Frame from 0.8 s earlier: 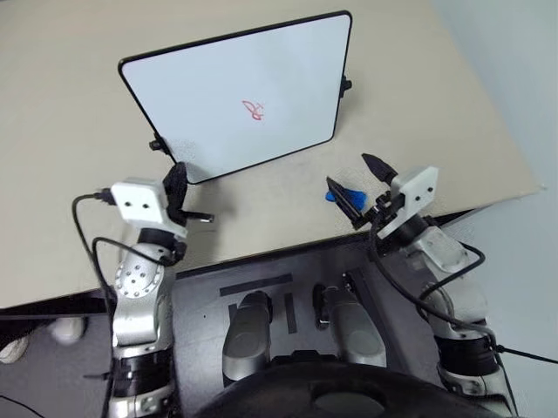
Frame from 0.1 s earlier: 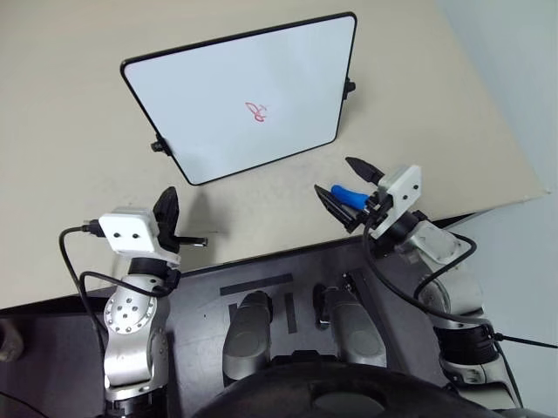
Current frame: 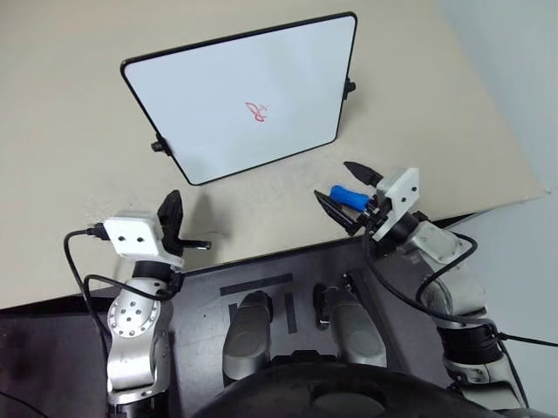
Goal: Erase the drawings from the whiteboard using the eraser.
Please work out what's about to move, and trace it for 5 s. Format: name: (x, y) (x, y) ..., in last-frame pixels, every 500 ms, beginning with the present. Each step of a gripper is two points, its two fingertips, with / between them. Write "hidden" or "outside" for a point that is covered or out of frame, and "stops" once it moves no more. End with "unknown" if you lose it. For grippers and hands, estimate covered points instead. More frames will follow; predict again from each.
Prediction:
blue eraser: (348, 198) (348, 198) (348, 197) (345, 191) (329, 159) (288, 130) (266, 115) (252, 92) (251, 109) (248, 109) (240, 102)
left gripper: (175, 190)/(179, 191) (192, 196)/(195, 197) (203, 197)/(206, 198) (207, 189)/(210, 190) (212, 182)/(216, 183) (213, 176)/(217, 177) (214, 171)/(218, 172) (216, 169)/(219, 170) (217, 168)/(220, 168) stops
right gripper: (314, 191)/(344, 162) (321, 208)/(347, 178) (331, 212)/(347, 191) (338, 196)/(343, 190) (325, 167)/(331, 160) (284, 138)/(288, 131) (263, 124)/(268, 116) (249, 103)/(255, 95) (248, 118)/(254, 111) (244, 118)/(251, 111) (236, 112)/(243, 104)

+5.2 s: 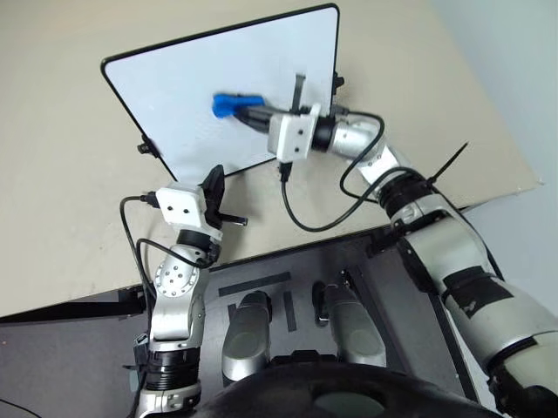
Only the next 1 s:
blue eraser: (237, 105) (269, 126) (336, 195)
right gripper: (233, 114)/(240, 106) (266, 136)/(273, 129) (333, 201)/(338, 194)

